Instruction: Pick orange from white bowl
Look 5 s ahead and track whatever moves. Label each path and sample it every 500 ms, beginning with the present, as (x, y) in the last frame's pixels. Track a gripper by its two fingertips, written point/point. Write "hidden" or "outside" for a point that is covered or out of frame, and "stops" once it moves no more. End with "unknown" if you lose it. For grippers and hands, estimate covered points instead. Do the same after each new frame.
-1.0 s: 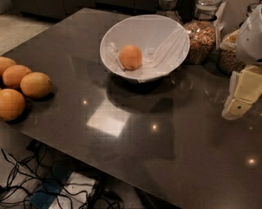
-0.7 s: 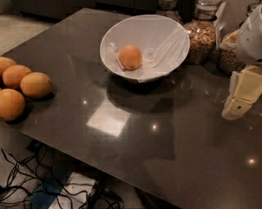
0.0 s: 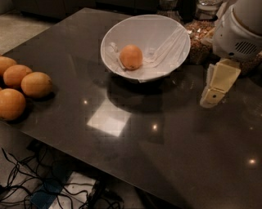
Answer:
robot gripper: (207, 105)/(203, 41) (184, 91)/(182, 34) (171, 81)/(169, 28) (167, 79)/(168, 27) (160, 73)/(164, 24) (144, 63)/(156, 19) (137, 60)/(152, 19) (134, 59)/(151, 20) (133, 60)/(149, 22) (129, 63)/(145, 25) (126, 66)/(140, 28)

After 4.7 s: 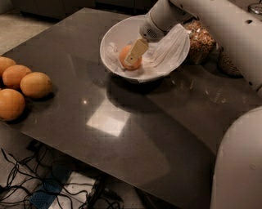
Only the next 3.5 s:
orange: (131, 57) (131, 57) (131, 57) (131, 57) (131, 57) (130, 58) (133, 54) (138, 43)
robot gripper: (128, 64)/(142, 27) (126, 66)/(139, 29) (124, 68)/(136, 32) (124, 69)/(135, 36) (124, 68)/(131, 44) (124, 68)/(128, 50) (127, 64)/(130, 47) (132, 53)/(135, 36)

